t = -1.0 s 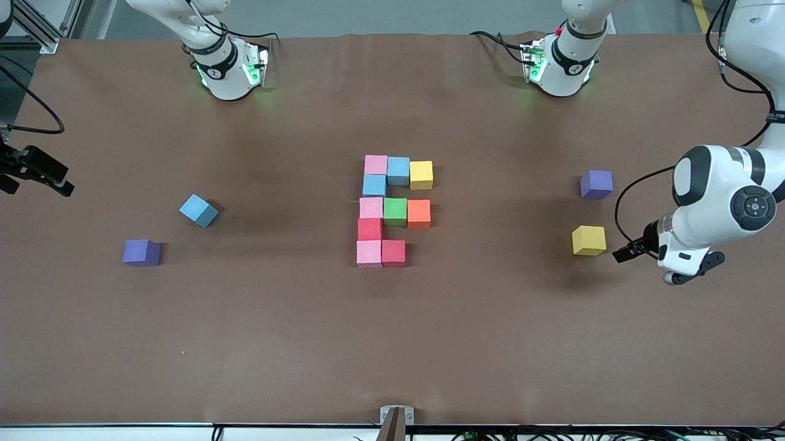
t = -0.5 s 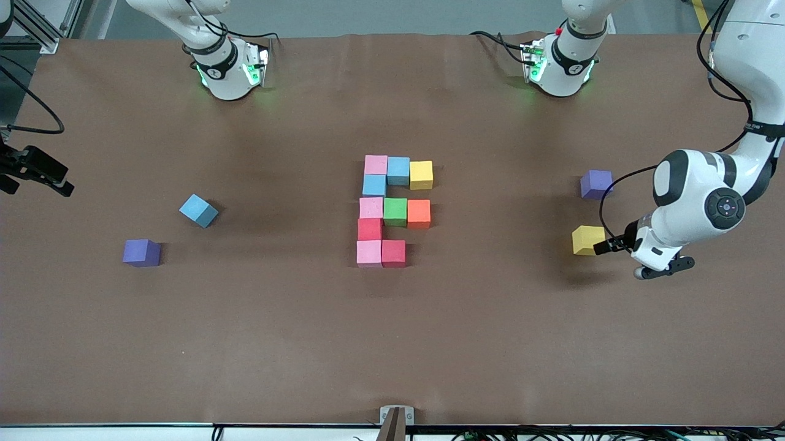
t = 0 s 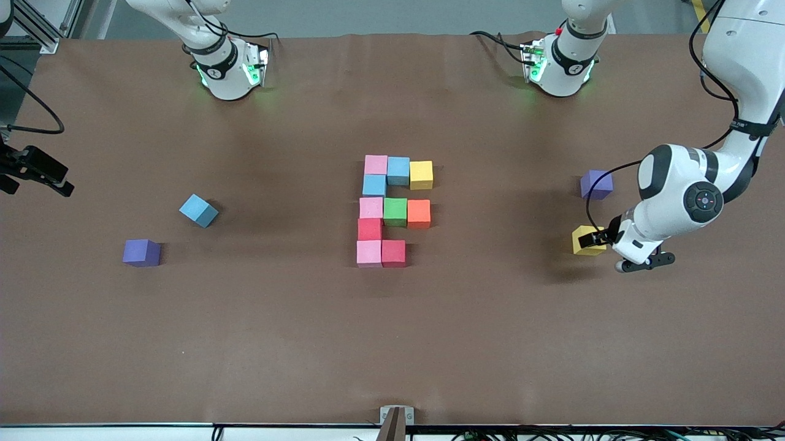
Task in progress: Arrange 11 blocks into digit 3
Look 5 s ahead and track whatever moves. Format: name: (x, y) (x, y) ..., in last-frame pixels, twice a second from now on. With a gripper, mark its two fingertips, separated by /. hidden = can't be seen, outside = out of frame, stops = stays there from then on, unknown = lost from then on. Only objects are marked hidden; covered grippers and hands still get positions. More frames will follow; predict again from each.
yellow cube: (589, 240) (588, 241) (578, 249) (540, 266) (500, 265) (461, 264) (433, 262) (425, 258) (419, 255) stops
robot's left gripper: (583, 245)/(614, 239) (576, 245)/(603, 240) (575, 254)/(591, 248) (536, 276)/(547, 264) (481, 283)/(485, 265) (454, 278)/(451, 260) (434, 270)/(431, 252) (426, 268)/(423, 250) (422, 264)/(420, 246) stops

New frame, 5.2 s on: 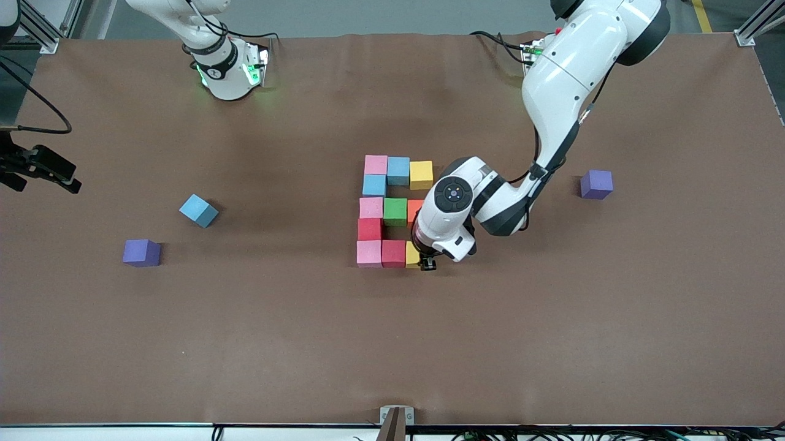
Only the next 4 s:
robot's left gripper: (421, 264)/(419, 246) (422, 273)/(417, 242) (431, 274)/(431, 239) (495, 264)/(508, 227) (598, 254)/(630, 225) (682, 180)/(734, 167) (654, 111)/(708, 105) (653, 103)/(707, 98) (666, 109)/(718, 105)

